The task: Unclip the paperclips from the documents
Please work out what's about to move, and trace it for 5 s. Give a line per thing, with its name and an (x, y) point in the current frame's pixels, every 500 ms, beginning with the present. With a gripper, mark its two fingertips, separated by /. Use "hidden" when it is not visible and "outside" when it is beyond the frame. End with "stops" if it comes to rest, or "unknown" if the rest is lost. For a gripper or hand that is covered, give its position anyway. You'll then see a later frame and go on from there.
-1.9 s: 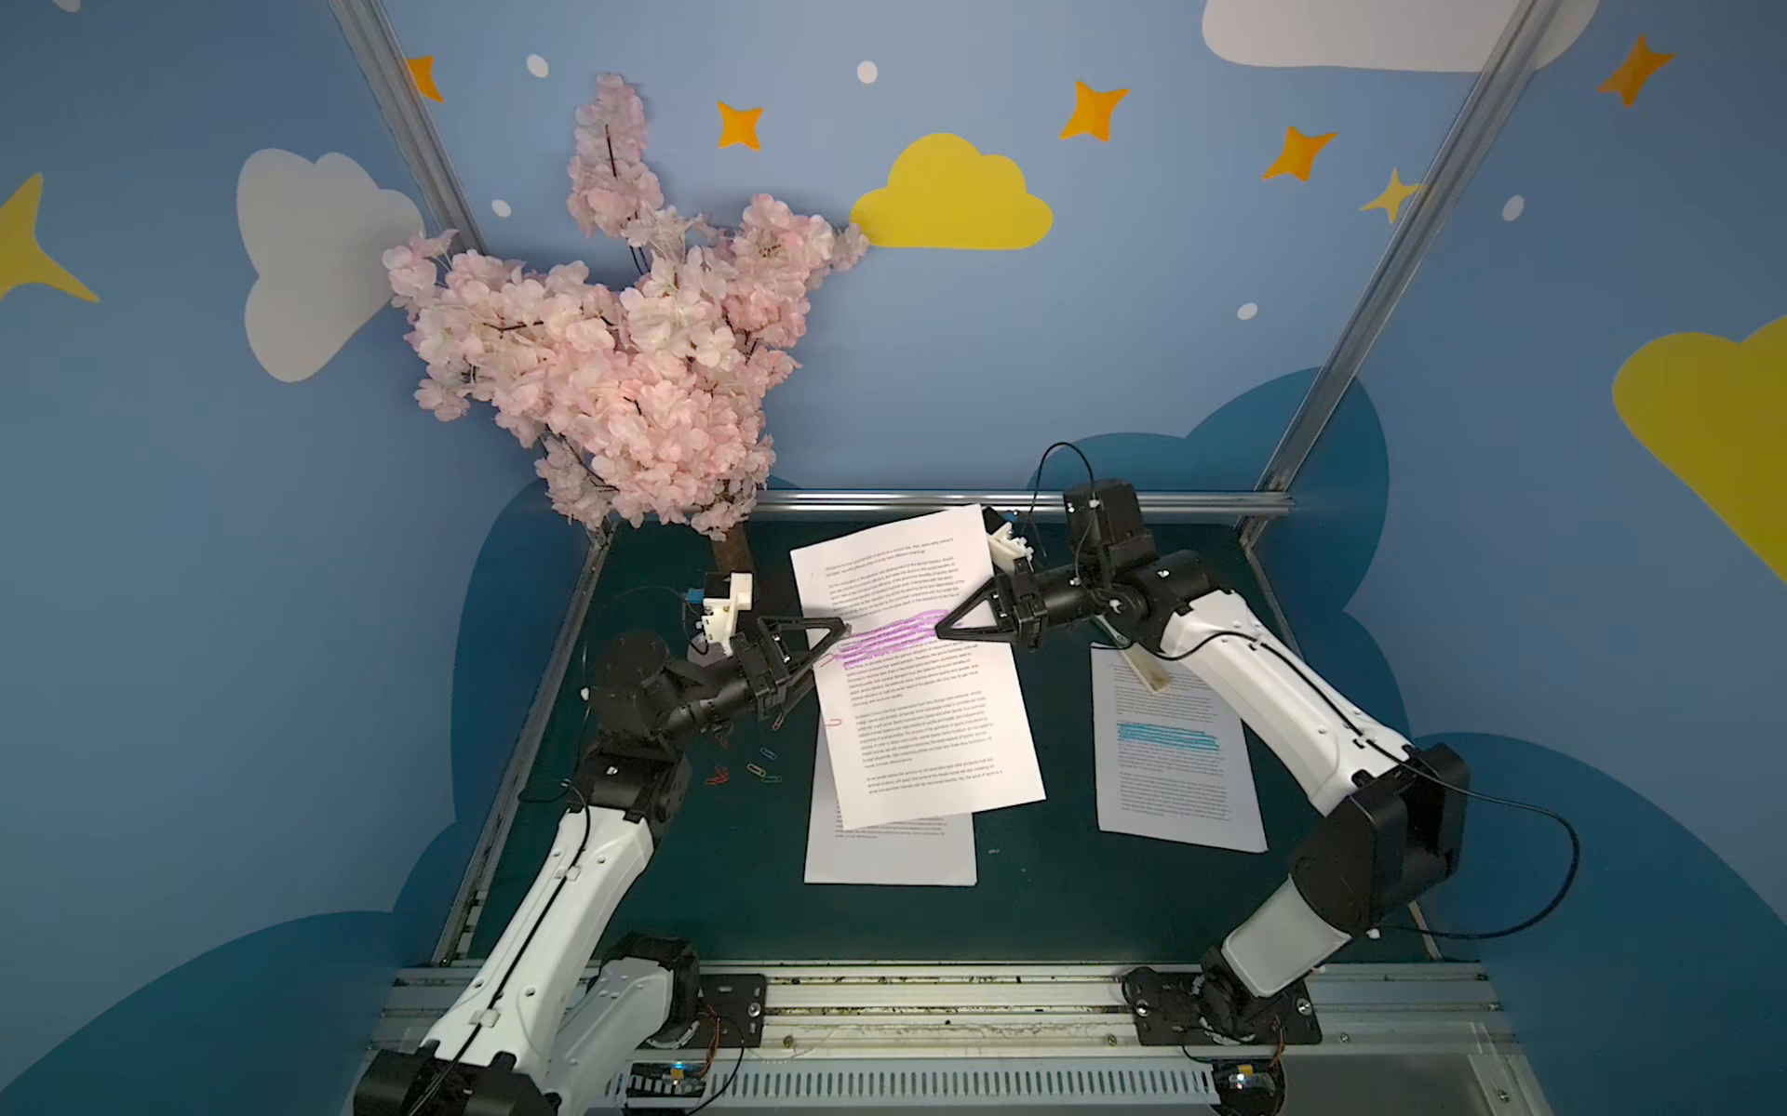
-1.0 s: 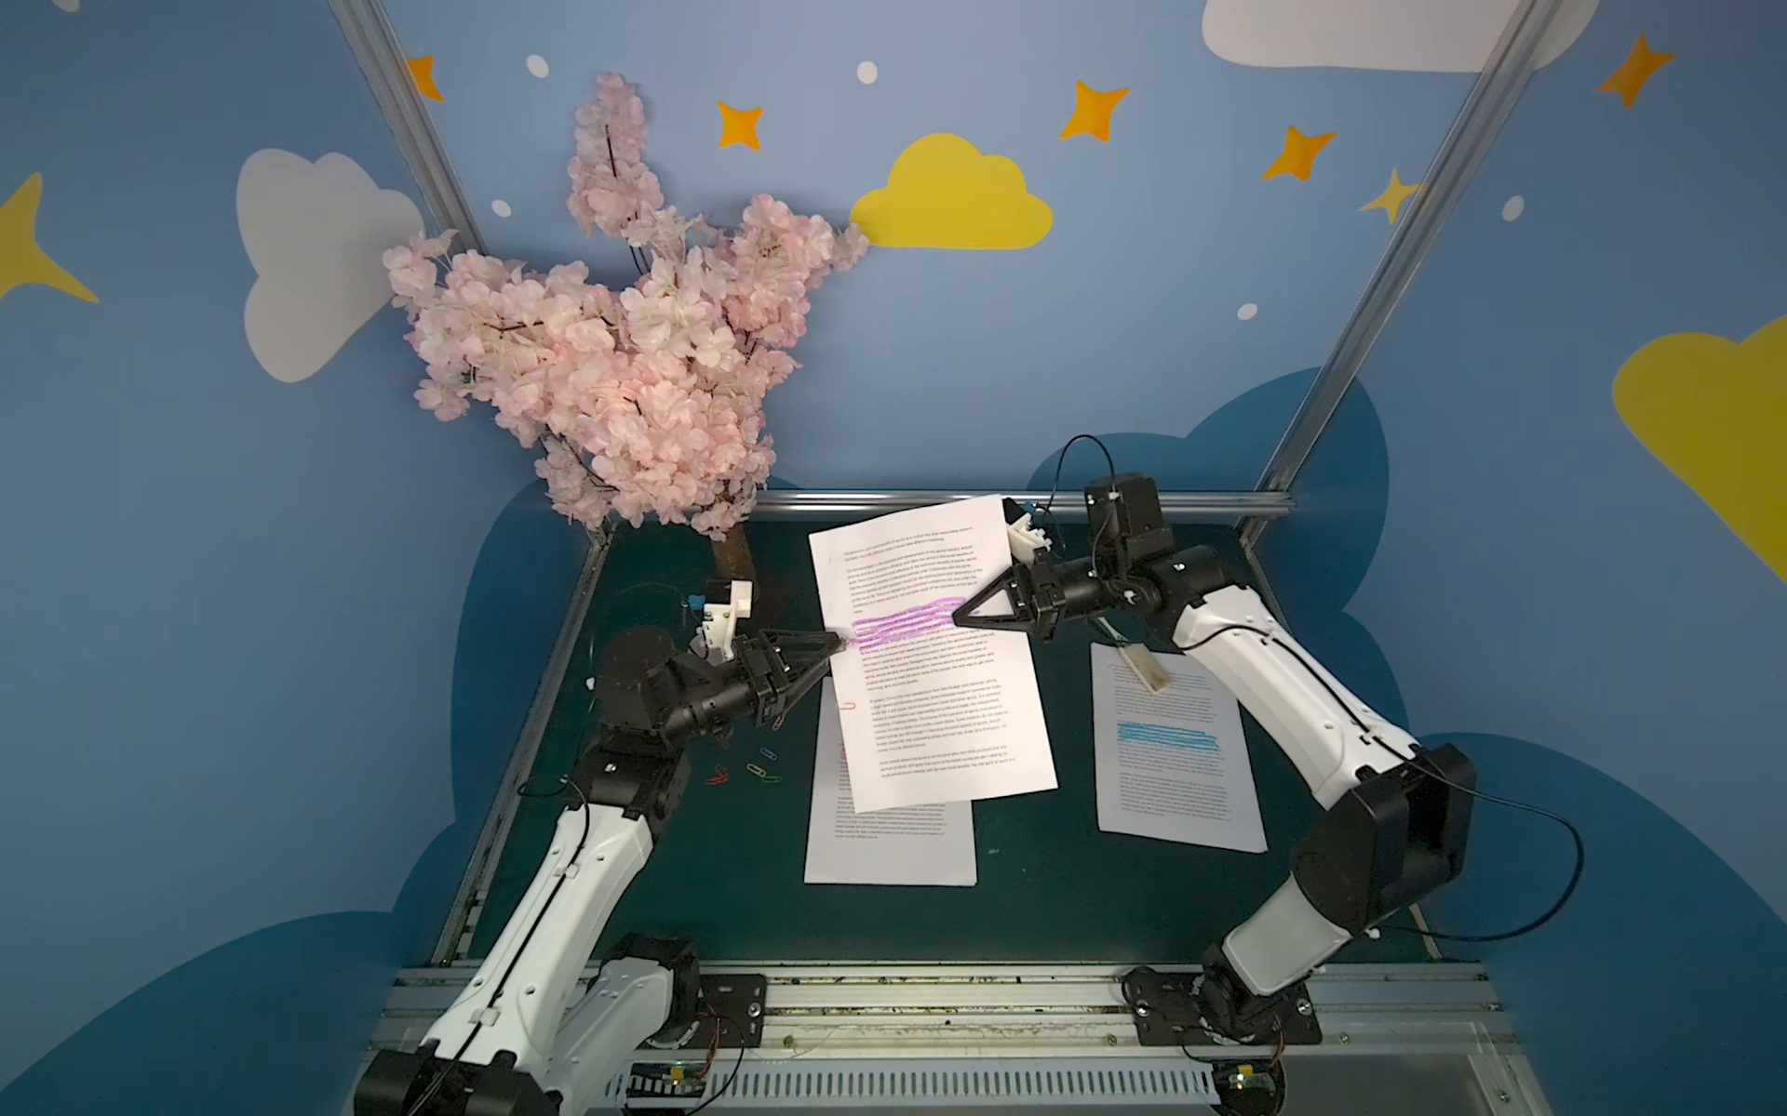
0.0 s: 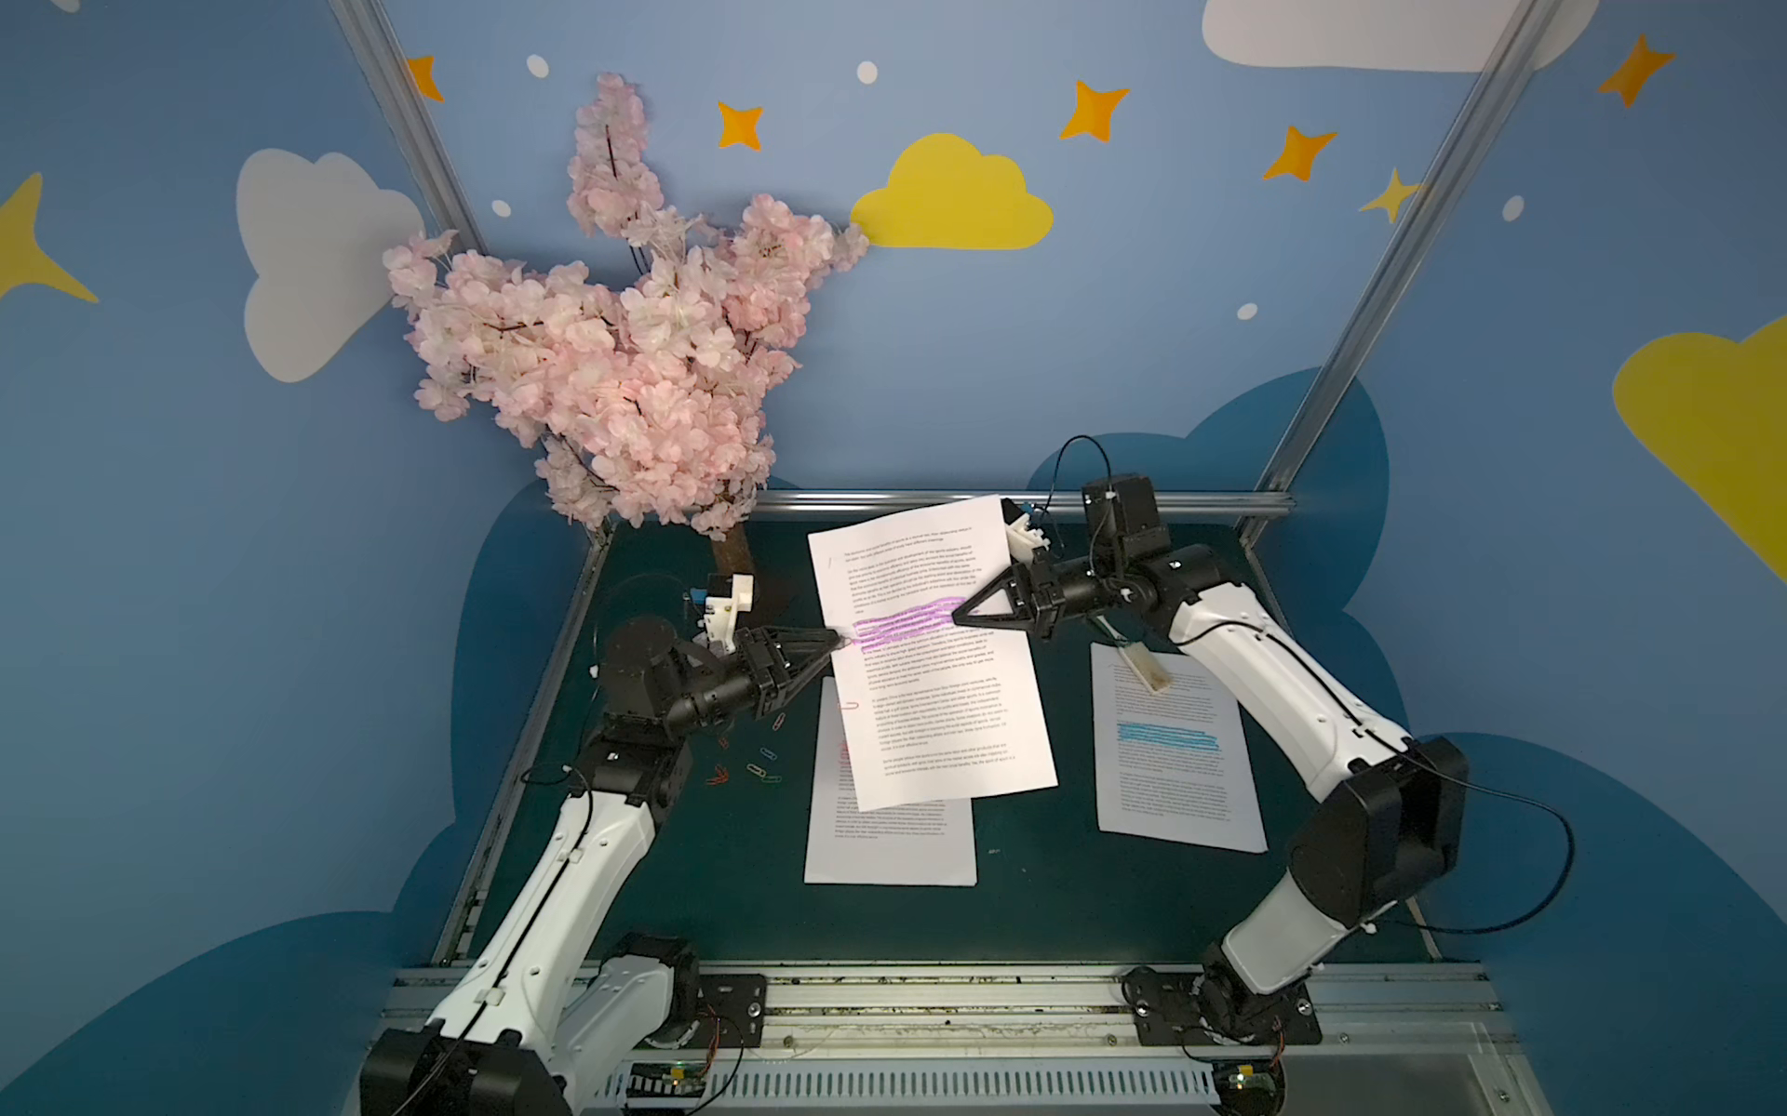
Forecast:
document with purple highlight: (930, 653) (933, 653) (937, 655) (950, 653) (951, 650) (931, 646) (935, 646) (939, 655) (944, 661) (961, 659) (991, 647)
pink paperclip: (849, 703) (852, 703) (847, 705) (871, 704) (885, 705) (858, 700) (850, 693) (852, 700) (852, 706) (873, 704) (919, 695)
right gripper: (952, 617)/(958, 625) (952, 614)/(958, 622) (959, 616)/(964, 624) (963, 617)/(969, 625) (956, 617)/(961, 625) (942, 611)/(948, 619) (957, 607)/(963, 616) (962, 615)/(967, 623) (967, 620)/(973, 629) (982, 621)/(988, 630) (1005, 614)/(1011, 622)

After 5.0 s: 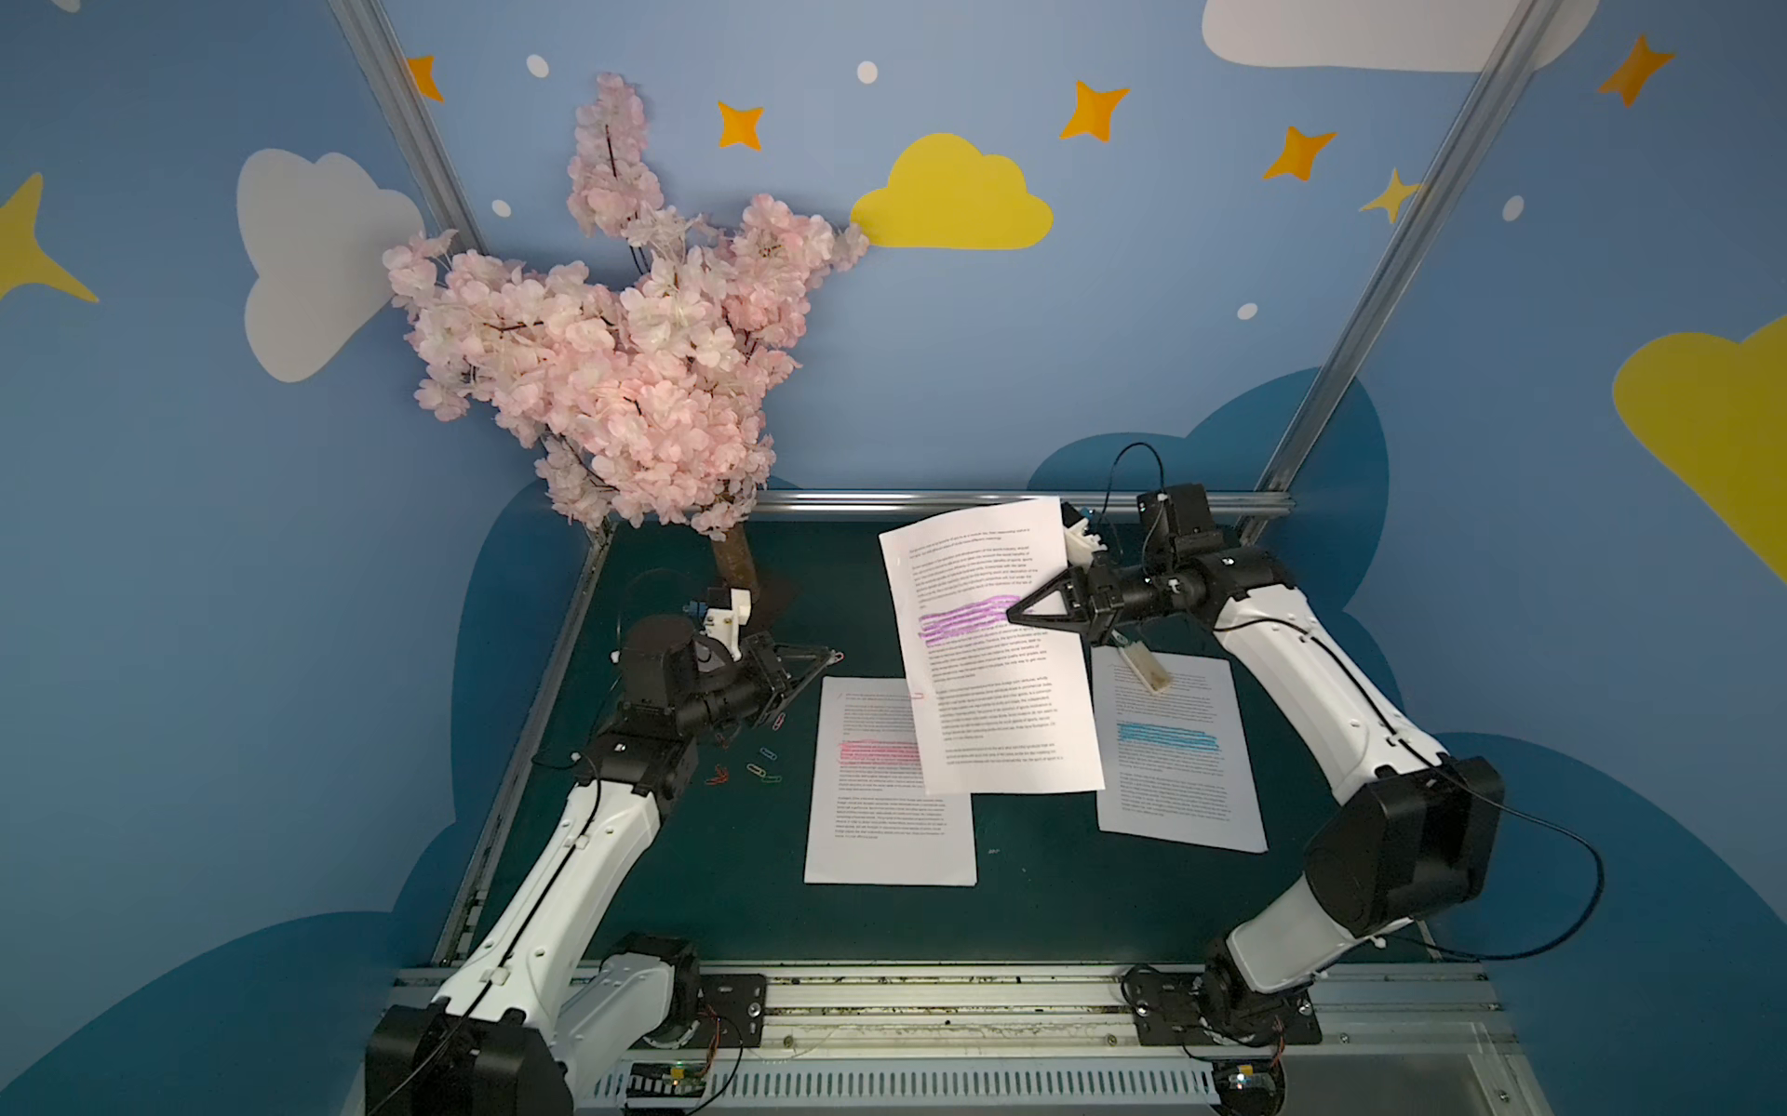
document with purple highlight: (991, 647) (977, 678) (975, 683) (954, 686) (913, 680) (905, 658) (919, 637) (930, 642) stops
pale paperclip: (835, 658) (765, 759) stops
pink paperclip: (919, 695) (910, 734) (910, 738) (892, 746) (847, 744) (820, 713) (832, 686) (841, 688) stops
left gripper: (835, 653)/(829, 661) (768, 751)/(762, 770) (770, 744)/(762, 770) (816, 674)/(792, 717) (846, 625)/(823, 682) (858, 629)/(831, 680) (863, 650)/(839, 690) (863, 671)/(844, 695) (862, 679)/(848, 695) stops
right gripper: (1005, 614)/(1011, 622) (980, 647)/(986, 653) (978, 652)/(983, 658) (954, 657)/(960, 663) (919, 647)/(925, 652) (926, 617)/(932, 623) (945, 598)/(951, 607) (954, 603)/(959, 612) stops

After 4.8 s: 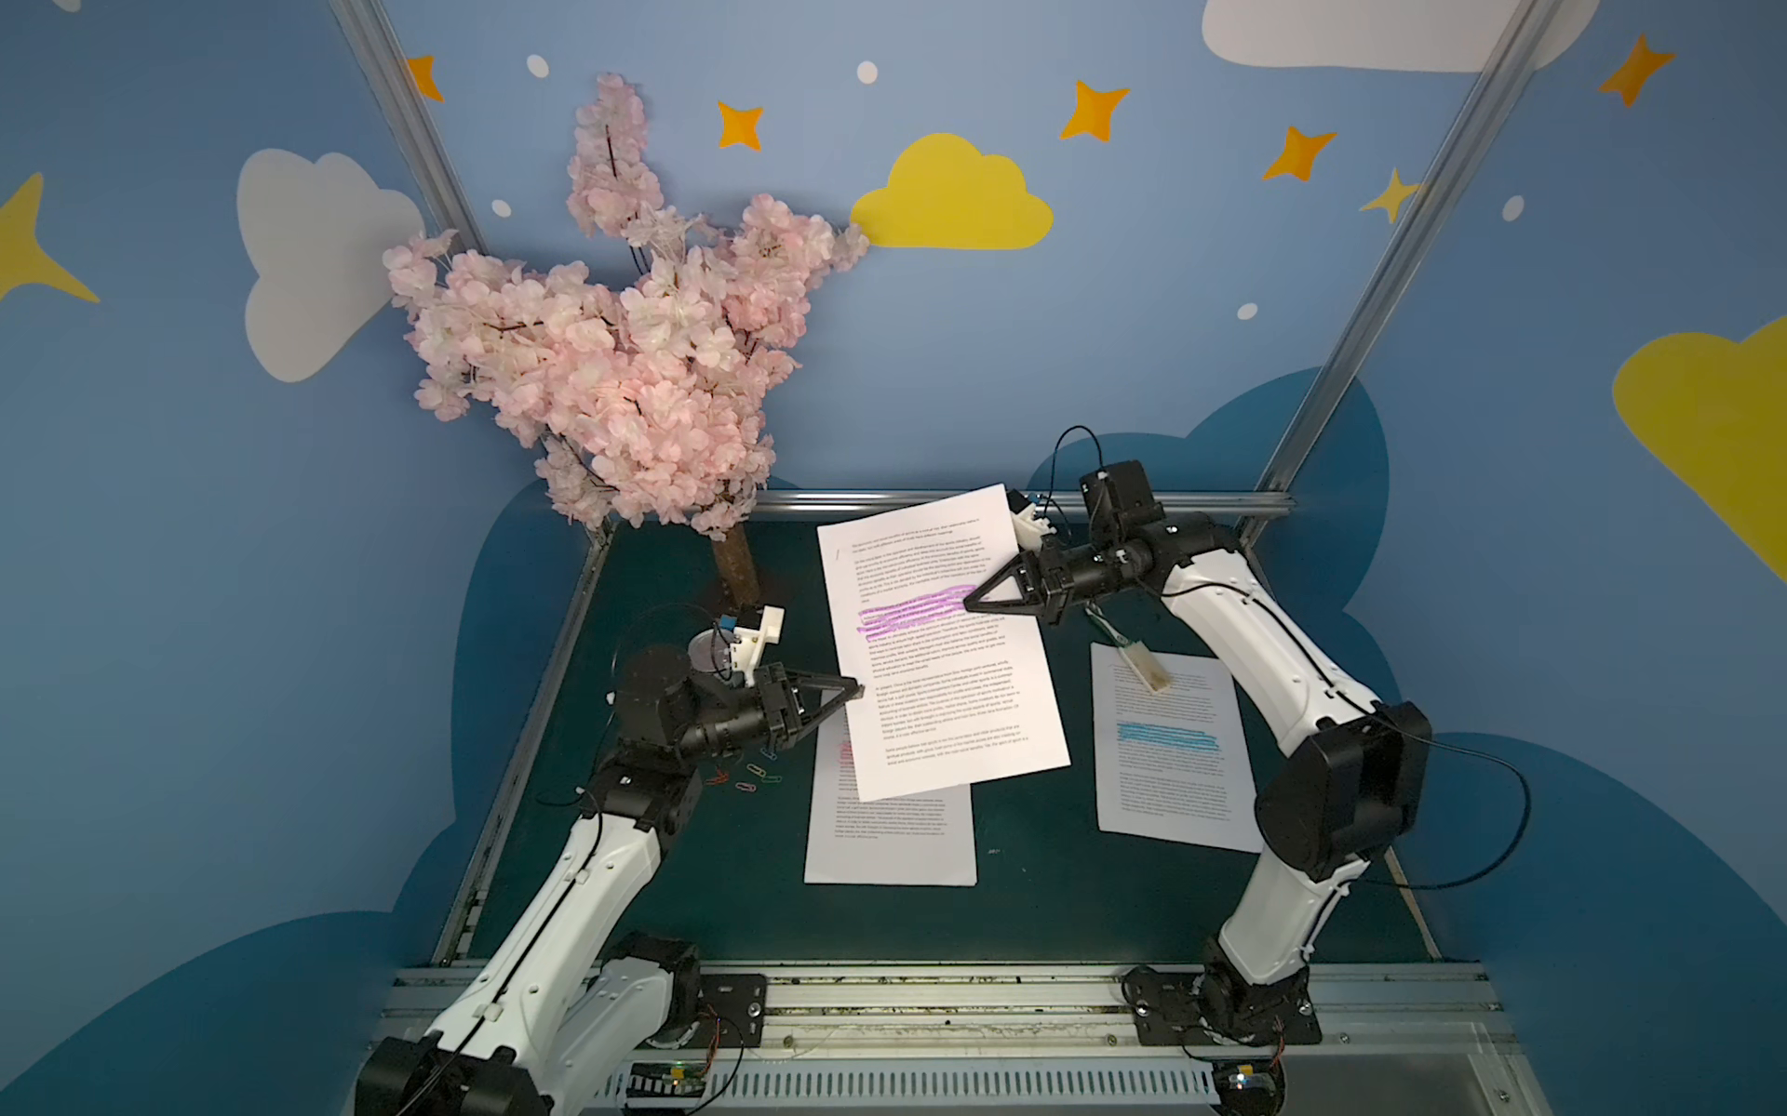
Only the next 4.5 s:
document with purple highlight: (941, 642) (939, 649) (959, 644) (973, 658) (999, 671) (1025, 661) stops
pink paperclip: (852, 692) (852, 694) (837, 691) (817, 714) (779, 794) (766, 807) stops
left gripper: (860, 686)/(852, 695) (860, 689)/(852, 697) (841, 685)/(835, 694) (819, 709)/(812, 717) (782, 788)/(773, 797) (776, 788)/(765, 806) (773, 746)/(765, 775) (771, 727)/(765, 760) (769, 720)/(763, 752) (771, 708)/(766, 739)
right gripper: (963, 603)/(969, 611) (966, 612)/(971, 620) (977, 612)/(983, 620) (989, 626)/(995, 634) (1005, 637)/(1010, 643) (1039, 621)/(1045, 627) (1058, 639)/(1092, 665) (1106, 709)/(1120, 738) (1124, 703)/(1127, 737) (1119, 682)/(1124, 720)

